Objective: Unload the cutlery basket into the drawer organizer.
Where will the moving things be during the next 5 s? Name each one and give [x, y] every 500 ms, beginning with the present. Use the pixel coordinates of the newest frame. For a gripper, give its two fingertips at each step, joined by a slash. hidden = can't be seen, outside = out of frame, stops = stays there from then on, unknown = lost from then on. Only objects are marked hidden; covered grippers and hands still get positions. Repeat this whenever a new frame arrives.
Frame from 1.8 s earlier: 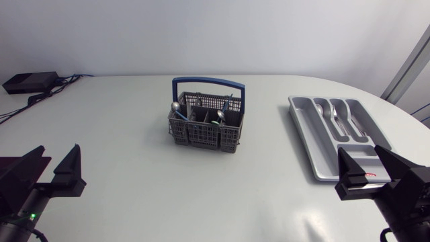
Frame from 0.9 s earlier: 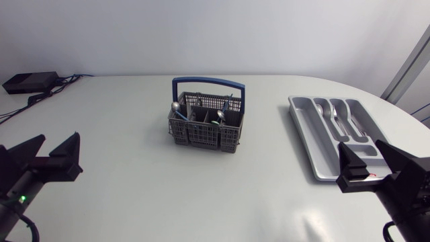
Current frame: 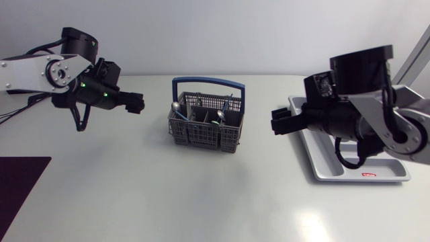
gray cutlery basket with blue handle: [207, 119] [207, 119] [207, 119] [207, 121] [205, 132] [203, 141] [203, 141] [203, 139] [205, 134] stops
blue straw: [191, 124] [191, 124] [191, 124] [192, 126] [188, 139] [185, 147] [185, 147] [186, 147] [190, 145] stops
light green plastic spoon: [218, 129] [218, 129] [218, 129] [220, 131] [218, 144] [216, 154] [216, 154] [217, 152] [221, 146] stops
small metal spoon: [222, 122] [222, 122] [222, 122] [223, 125] [222, 137] [220, 146] [220, 146] [221, 144] [224, 138] stops
robot's left gripper: [121, 102]/[145, 106] [162, 80]/[178, 86] [171, 87]/[183, 93] [176, 93]/[181, 95] [166, 109]/[173, 112] [129, 94]/[152, 105] [151, 132]/[156, 134] [162, 135]/[166, 137] [165, 135]/[168, 138] [162, 134]/[166, 136] [153, 128]/[159, 131]
robot's right gripper: [272, 117]/[304, 110] [253, 130]/[279, 123] [254, 128]/[280, 121] [257, 124]/[284, 117] [259, 126]/[286, 119] [248, 137]/[273, 126] [252, 146]/[257, 144] [246, 144]/[248, 143] [246, 132]/[248, 131] [243, 132]/[245, 131] [244, 135]/[250, 132]

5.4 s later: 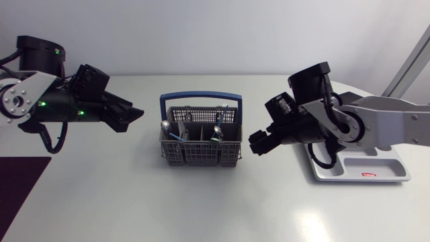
blue straw: [187, 143] [187, 143] [187, 143] [188, 144] [189, 139] [185, 125] [176, 108] [217, 137] [237, 142] [237, 145] [237, 149]
robot's left gripper: [132, 105]/[144, 114] [156, 127]/[165, 146] [169, 129]/[177, 147] [178, 131]/[183, 140] [182, 131]/[182, 132] [179, 112]/[179, 112] [148, 80]/[149, 81] [212, 122]/[213, 123] [229, 116]/[230, 117] [225, 112]/[226, 113] [224, 112]/[224, 113]
robot's right gripper: [249, 142]/[268, 131] [250, 149]/[272, 136] [251, 156]/[273, 142] [251, 156]/[273, 142] [251, 157]/[272, 142] [251, 158]/[273, 143] [257, 155]/[279, 132] [251, 154]/[270, 125] [230, 165]/[244, 141] [231, 154]/[237, 144] [230, 150]/[232, 147]

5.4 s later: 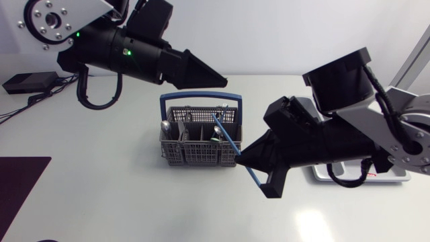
blue straw: [237, 152] [270, 144] [303, 136] [321, 135] [315, 143] [312, 148] stops
robot's left gripper: [223, 84]/[228, 85] [205, 60]/[222, 67] [199, 98]/[209, 129] [204, 103]/[207, 138] [211, 120]/[211, 147] [215, 129]/[213, 143] [215, 135]/[214, 142] [215, 136]/[214, 141] [217, 135]/[217, 139] [217, 134]/[217, 134] [214, 108]/[214, 108]
robot's right gripper: [235, 162]/[236, 161] [286, 149]/[287, 148] [322, 137]/[322, 137] [314, 139]/[316, 139] [305, 142]/[323, 141] [303, 145]/[325, 143] [304, 147]/[326, 144] stops

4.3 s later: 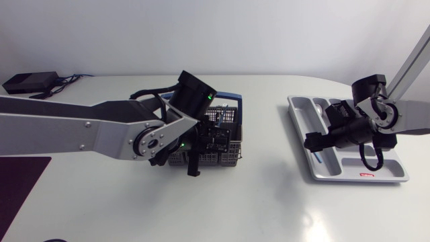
light green plastic spoon: hidden hidden [218, 96] [241, 118] [264, 139] [262, 138] [261, 137] [261, 136] [278, 139] [307, 145] [333, 151]
robot's left gripper: [216, 135]/[216, 136] [215, 125]/[215, 126] [210, 82]/[210, 83] [229, 100]/[229, 101] [257, 120]/[257, 120] [250, 116]/[250, 116] [248, 119]/[248, 119] [247, 118]/[247, 118] [240, 113]/[252, 118] [221, 86]/[244, 95] [205, 84]/[225, 101]
robot's right gripper: [303, 147]/[325, 144] [303, 151]/[325, 147] [301, 141]/[326, 133] [294, 148]/[320, 127] [264, 153]/[287, 129] [252, 138]/[269, 122] [252, 135]/[263, 125] [255, 135]/[259, 132] [256, 137]/[258, 135] [274, 149]/[276, 147] [331, 151]/[332, 149]

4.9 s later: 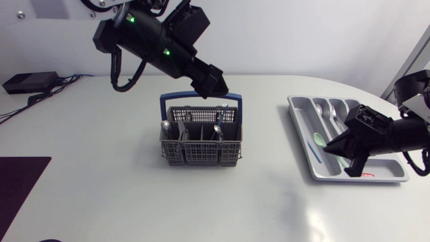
light green plastic spoon: [330, 149] [346, 158] [363, 167] [374, 175] [369, 175] hidden [369, 175] [369, 175] hidden hidden hidden
robot's left gripper: [207, 79]/[228, 95] [203, 100]/[223, 118] [208, 107]/[228, 125] [209, 113]/[231, 128] [205, 128]/[226, 137] [207, 128]/[223, 131] [216, 123]/[225, 125] [216, 127]/[221, 128] [212, 129]/[219, 131] [210, 127]/[220, 129] [216, 137]/[225, 139]
robot's right gripper: [323, 152]/[324, 150] [355, 159]/[356, 157] [368, 166]/[367, 164] [372, 168]/[371, 153] [347, 163]/[353, 143] [321, 172]/[330, 150] [314, 176]/[322, 155] [313, 177]/[321, 156] [312, 180]/[321, 159] stops

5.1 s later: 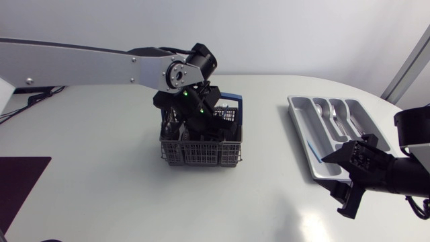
small metal spoon: [222, 141] [225, 141] [225, 137] [225, 134] [226, 120] [230, 113] [241, 120] [241, 114] [241, 107] [241, 103] [241, 103]
robot's left gripper: [217, 139]/[225, 141] [223, 140]/[225, 141] [223, 138]/[225, 139] [226, 130]/[228, 130] [225, 110]/[226, 110] [228, 101]/[229, 101] [238, 106]/[239, 106] [237, 92]/[238, 91] [239, 81]/[239, 81] [238, 87]/[238, 86] [238, 86]/[239, 85]
robot's right gripper: [313, 183]/[321, 162] [312, 185]/[321, 164] [312, 187]/[321, 166] [313, 188]/[321, 166] [308, 187]/[316, 165] [289, 165]/[301, 144] [254, 140]/[267, 123] [235, 121]/[251, 107] [238, 118]/[249, 109] [238, 107]/[246, 102] [239, 105]/[241, 103]

